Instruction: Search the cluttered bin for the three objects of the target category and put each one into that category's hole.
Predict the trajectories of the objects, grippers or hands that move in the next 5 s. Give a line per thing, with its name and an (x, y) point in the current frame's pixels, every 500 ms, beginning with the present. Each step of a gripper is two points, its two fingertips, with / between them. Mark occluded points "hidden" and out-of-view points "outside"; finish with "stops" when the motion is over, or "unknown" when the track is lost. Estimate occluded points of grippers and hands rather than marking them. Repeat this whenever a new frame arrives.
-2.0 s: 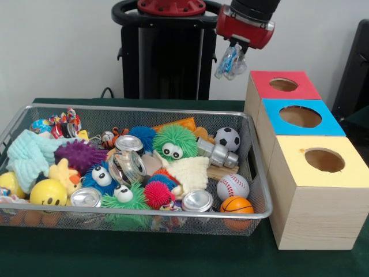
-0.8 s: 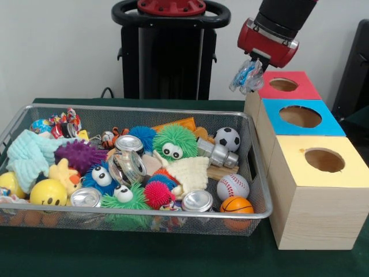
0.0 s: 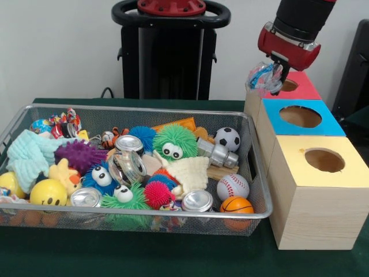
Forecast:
crushed clear plastic bottle with blue label: (265, 78) (271, 80) (278, 86) (280, 91) (283, 95) (292, 103) (299, 109) (299, 109) (299, 109) (300, 109) (303, 119)
gripper: (265, 89)/(265, 89) (273, 90)/(273, 90) (284, 96)/(284, 96) (285, 100)/(285, 100) (288, 104)/(288, 104) (297, 113)/(297, 113) (301, 117)/(300, 117) (302, 124)/(288, 111) (303, 126)/(288, 113) (303, 126)/(289, 113) (303, 110)/(302, 109)

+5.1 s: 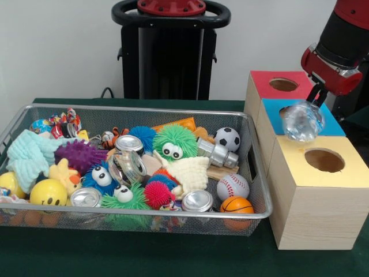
crushed clear plastic bottle with blue label: (303, 121) (306, 127) (306, 127) (306, 127) (306, 127) (306, 127) (306, 127) (306, 127) (306, 127) (302, 128) (272, 125)
gripper: (304, 108)/(304, 108) (307, 107)/(307, 107) (307, 107)/(307, 107) (314, 113)/(299, 100) (313, 110)/(299, 97) (317, 96)/(303, 82) (334, 89)/(320, 74) (346, 101)/(330, 86) (324, 118)/(308, 102) (307, 124)/(292, 108) (306, 124)/(292, 108)

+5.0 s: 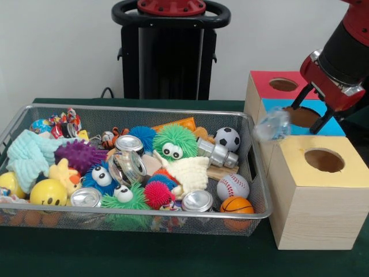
crushed clear plastic bottle with blue label: (272, 125) (210, 182) (210, 182) (210, 182) (210, 182) (210, 182) (210, 182) (210, 182) (210, 182) (210, 182) (207, 182)
gripper: (306, 124)/(292, 108) (307, 124)/(292, 107) (307, 122)/(293, 106) (295, 116)/(279, 100) (230, 148)/(211, 135) (211, 158)/(193, 147) (228, 154)/(209, 145) (224, 156)/(206, 147) (218, 162)/(200, 154) (222, 166)/(203, 158) (218, 172)/(199, 165)

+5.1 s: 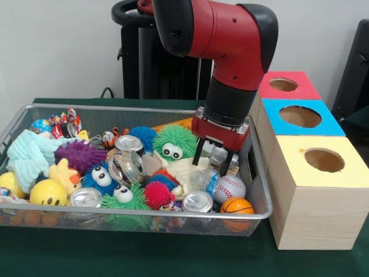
crushed clear plastic bottle with blue label: (206, 182) (201, 181) (206, 185) (208, 186) (206, 180) (211, 172) (223, 164) (239, 147) (259, 101) (271, 73) (288, 69)
gripper: (215, 172)/(196, 165) (206, 174)/(189, 167) (203, 176)/(203, 176) (207, 179)/(207, 179) (208, 171)/(208, 171) (199, 150)/(199, 150) (218, 146)/(218, 146) (236, 129)/(236, 129) (255, 84)/(255, 84) (266, 54)/(266, 54) (285, 50)/(285, 50)

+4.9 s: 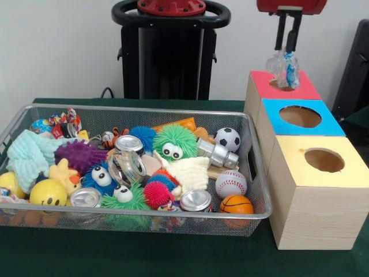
crushed clear plastic bottle with blue label: (284, 69) (304, 67) (309, 68) (304, 76) (292, 89) (285, 98) (283, 101) (285, 104) (284, 104) (284, 103) (290, 105)
gripper: (279, 50)/(279, 50) (302, 48)/(302, 48) (307, 50)/(307, 50) (301, 59)/(301, 59) (291, 72)/(291, 72) (282, 83)/(282, 83) (283, 85)/(283, 85) (286, 88)/(286, 88) (283, 88)/(283, 88) (281, 87)/(281, 87) (290, 89)/(290, 89)

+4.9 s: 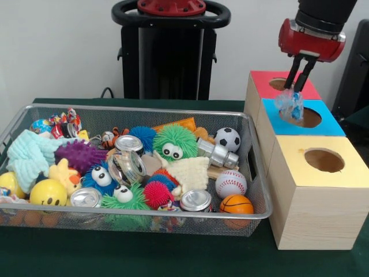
gripper: (289, 89)/(289, 89) (288, 93)/(286, 93) (292, 98)/(273, 93) (289, 100)/(268, 95) (264, 105)/(243, 99) (202, 122)/(180, 115) (179, 131)/(158, 125) (170, 122)/(149, 121) (152, 121)/(132, 122) (159, 128)/(139, 131) (165, 135)/(147, 141)

